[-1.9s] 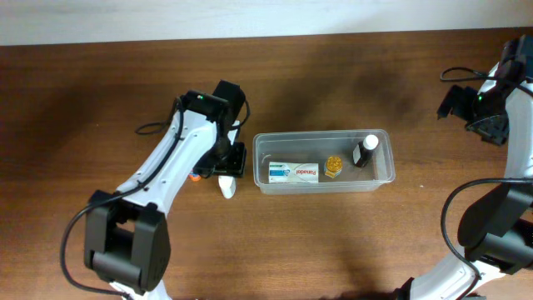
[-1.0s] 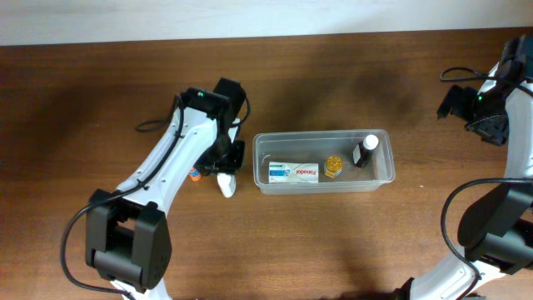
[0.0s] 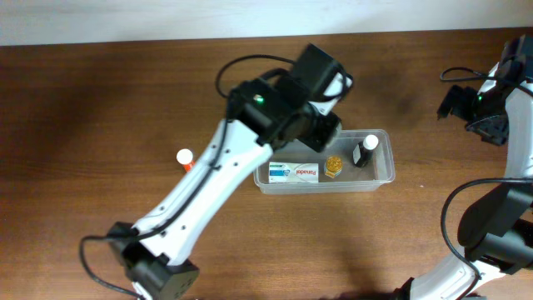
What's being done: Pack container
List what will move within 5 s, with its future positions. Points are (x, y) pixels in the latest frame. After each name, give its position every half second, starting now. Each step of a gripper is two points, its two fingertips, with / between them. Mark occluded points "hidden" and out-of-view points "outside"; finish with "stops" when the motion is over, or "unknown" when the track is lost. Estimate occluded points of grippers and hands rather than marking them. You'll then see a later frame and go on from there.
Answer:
white plastic bottle: (329, 129) (350, 169) (351, 173) stops
robot's left gripper: (315, 122)/(326, 129) (343, 153)/(350, 163) (343, 166)/(346, 177) (351, 161)/(353, 172) (350, 164)/(353, 179) (363, 136)/(370, 162) (237, 78)/(272, 91) (176, 128)/(213, 125) (164, 157)/(206, 152) (166, 166)/(206, 161) (176, 166)/(198, 162)

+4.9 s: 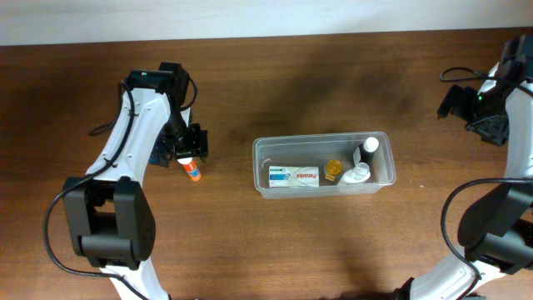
orange tube with white cap: (189, 165) (187, 165) (228, 132) (253, 112) hidden (312, 146) (312, 150) stops
robot's left gripper: (172, 166)/(202, 161) (182, 166)/(192, 164) (198, 129)/(208, 128) (269, 125)/(279, 127) (299, 138)/(309, 141) (303, 144)/(313, 148) (302, 148)/(317, 154) (292, 124)/(325, 138) (236, 72)/(282, 81) (126, 142)/(183, 140) (116, 181)/(174, 178)

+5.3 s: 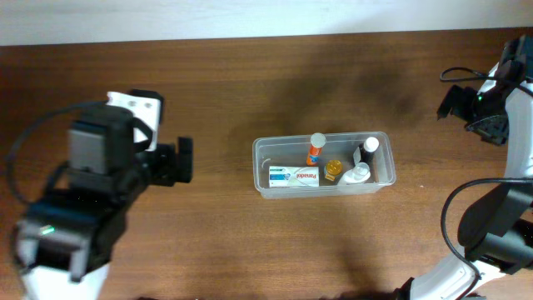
robot's left gripper: (132, 137)/(187, 143) (146, 164)/(192, 167) (134, 185)/(180, 183) (137, 192)/(182, 191) stops
robot's right gripper: (440, 116)/(478, 136) (440, 115)/(477, 136) (440, 116)/(478, 136) (440, 116)/(478, 136) (440, 115)/(478, 136) (440, 116)/(477, 136) (431, 92)/(473, 108) (416, 139)/(463, 150) (380, 172)/(427, 167) (366, 185)/(409, 176) (364, 188)/(406, 179)

